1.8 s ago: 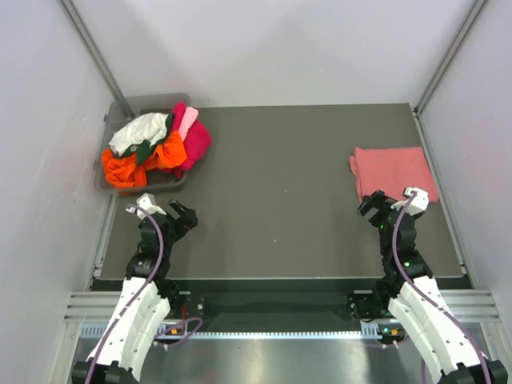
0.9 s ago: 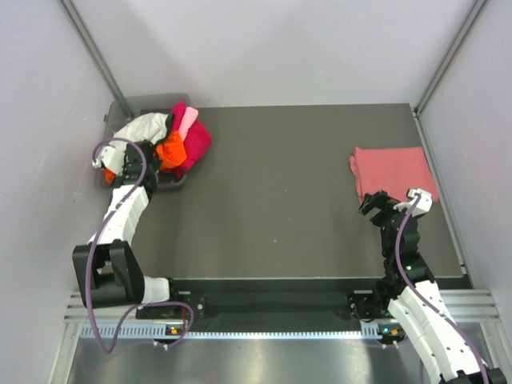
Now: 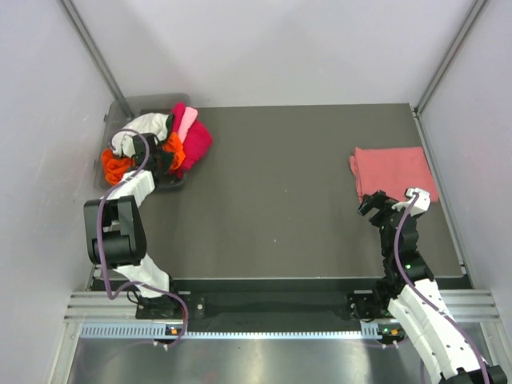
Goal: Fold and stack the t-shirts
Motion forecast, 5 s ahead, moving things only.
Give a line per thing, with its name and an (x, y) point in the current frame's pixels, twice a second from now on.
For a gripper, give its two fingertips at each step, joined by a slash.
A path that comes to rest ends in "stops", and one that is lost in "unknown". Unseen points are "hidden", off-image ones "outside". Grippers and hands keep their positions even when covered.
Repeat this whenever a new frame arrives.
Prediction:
orange t-shirt: (144, 162) (144, 151) (128, 132) (198, 117) (269, 102) (252, 134) (245, 168) (243, 177) (243, 177) (243, 177) (247, 182)
folded salmon-pink t-shirt: (394, 174) (394, 174) (394, 174) (394, 174) (394, 174) (394, 175) (394, 175) (394, 175) (402, 176) (406, 177) (406, 177)
robot's left gripper: (172, 157)/(172, 156) (136, 122)/(136, 122) (98, 58)/(98, 58) (129, 33)/(129, 33) (274, 75)/(274, 75) (217, 181)/(238, 167) (202, 191)/(227, 181) (202, 191)/(228, 183) (206, 193)/(232, 187) (209, 201)/(234, 197) (230, 195)/(230, 195)
robot's right gripper: (367, 195)/(392, 206) (366, 195)/(391, 206) (366, 195)/(391, 206) (366, 195)/(391, 206) (366, 196)/(391, 206) (363, 195)/(389, 206) (353, 180)/(353, 180) (354, 189)/(354, 189) (379, 189)/(379, 189) (339, 181)/(352, 183) (321, 196)/(334, 196)

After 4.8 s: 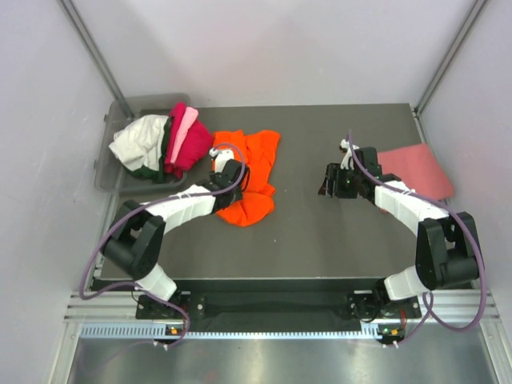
orange t-shirt: (243, 177) (253, 191) (259, 200) (259, 200) (259, 200) (259, 199) (261, 198) (264, 197) stops
robot's left gripper: (224, 193)/(234, 192) (259, 209)/(259, 209) (273, 210)/(297, 214) (221, 190)/(244, 183) (218, 196)/(238, 189) (215, 194)/(237, 187) (211, 194)/(233, 187) (210, 188)/(232, 180) (225, 175)/(244, 168) (245, 177)/(245, 177) (211, 165)/(211, 165)
robot's right gripper: (320, 192)/(334, 193) (325, 193)/(338, 194) (330, 186)/(346, 187) (317, 200)/(332, 200) (278, 218)/(294, 214) (291, 230)/(296, 229) (304, 179)/(304, 179) (305, 238)/(320, 230) (313, 218)/(325, 216) (317, 215)/(331, 214) (318, 215)/(334, 215)

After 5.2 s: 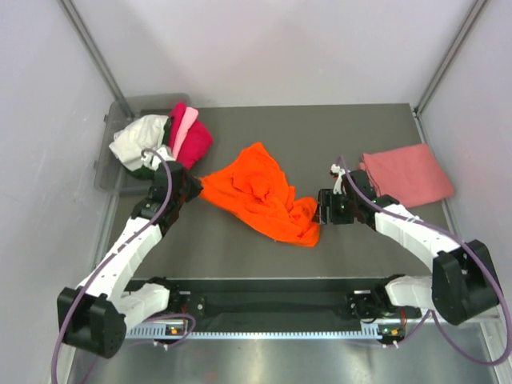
robot's left gripper: (199, 182)/(199, 182) (192, 198)/(192, 198) (193, 199)/(193, 199) (199, 200)/(199, 200) (168, 116)/(168, 116) (198, 215)/(198, 215) (186, 209)/(204, 195) (188, 212)/(206, 198) (186, 215)/(204, 202) stops
robot's right gripper: (314, 219)/(330, 219) (309, 218)/(323, 218) (299, 216)/(312, 214) (303, 201)/(303, 201) (333, 118)/(333, 118) (333, 192)/(355, 195) (325, 193)/(346, 195) (343, 199)/(361, 203) (348, 210)/(359, 214) (345, 213)/(349, 215) (350, 213)/(351, 213)

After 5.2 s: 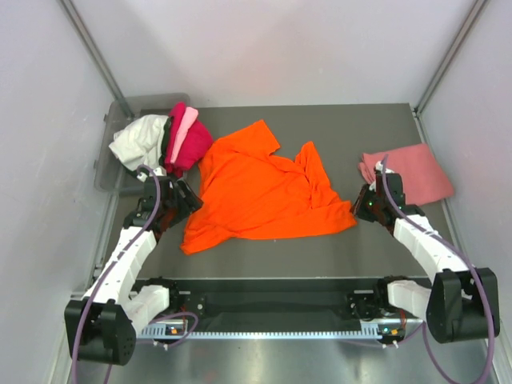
orange t-shirt: (258, 191) (258, 191) (258, 191) (258, 191) (258, 190) (259, 190) (259, 192) (261, 190) (264, 185) (274, 168) (271, 174)
robot's left gripper: (184, 214)/(202, 203) (184, 215)/(201, 203) (184, 214)/(202, 203) (184, 214)/(202, 203) (184, 214)/(202, 203) (186, 214)/(204, 203) (187, 221)/(204, 208) (190, 229)/(207, 217) (219, 209)/(219, 209) (215, 143)/(215, 143) (204, 185)/(204, 185)
robot's right gripper: (352, 210)/(355, 211) (347, 212)/(354, 214) (346, 210)/(354, 212) (346, 215)/(350, 216) (353, 210)/(353, 210) (346, 215)/(346, 215) (350, 218)/(350, 218) (360, 204)/(360, 204) (360, 201)/(360, 201) (365, 189)/(365, 189) (360, 211)/(361, 211)

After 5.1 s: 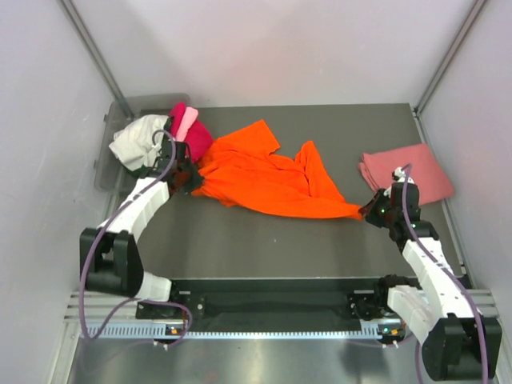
orange t-shirt: (270, 177) (269, 176) (268, 175) (268, 174) (268, 174) (269, 174) (265, 154) (239, 151) (234, 211) (278, 188) (254, 87)
robot's left gripper: (202, 183)/(202, 183) (212, 167)/(213, 166) (201, 179)/(216, 170) (194, 204)/(204, 198) (198, 204)/(204, 200) (200, 201)/(200, 201) (189, 124)/(189, 124) (105, 89)/(105, 89) (20, 129)/(20, 129) (182, 88)/(182, 88) (166, 3)/(166, 3)
robot's right gripper: (361, 210)/(361, 210) (364, 203)/(364, 203) (362, 199)/(362, 199) (360, 197)/(360, 197) (360, 197)/(360, 197) (360, 197)/(360, 197) (358, 144)/(358, 144) (402, 99)/(402, 99) (481, 164)/(482, 164) (383, 108)/(383, 108) (400, 49)/(400, 49)

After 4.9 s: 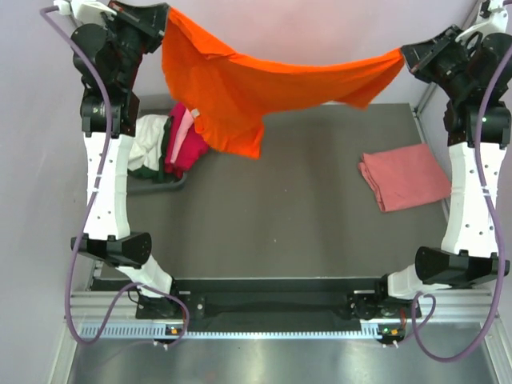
orange t-shirt: (253, 86) (266, 113) (278, 157) (273, 170) (276, 186) (298, 212) (242, 82) (257, 122) (280, 160) (268, 167) (245, 164)
robot's left gripper: (165, 6)/(165, 6) (204, 88)/(204, 88) (194, 159)/(194, 159) (176, 167)/(176, 167) (80, 143)/(80, 143) (179, 112)/(179, 112) outside (193, 104)/(193, 104) (197, 164)/(197, 164) (190, 176)/(190, 176) (182, 133)/(182, 133)
robot's right gripper: (403, 48)/(403, 48) (370, 137)/(370, 137) (369, 177)/(369, 177) (389, 161)/(389, 161) (494, 156)/(494, 156) (419, 87)/(419, 87) (401, 53)/(401, 53) (363, 141)/(363, 141) (367, 178)/(367, 178) (381, 188)/(381, 188) (389, 180)/(389, 180)

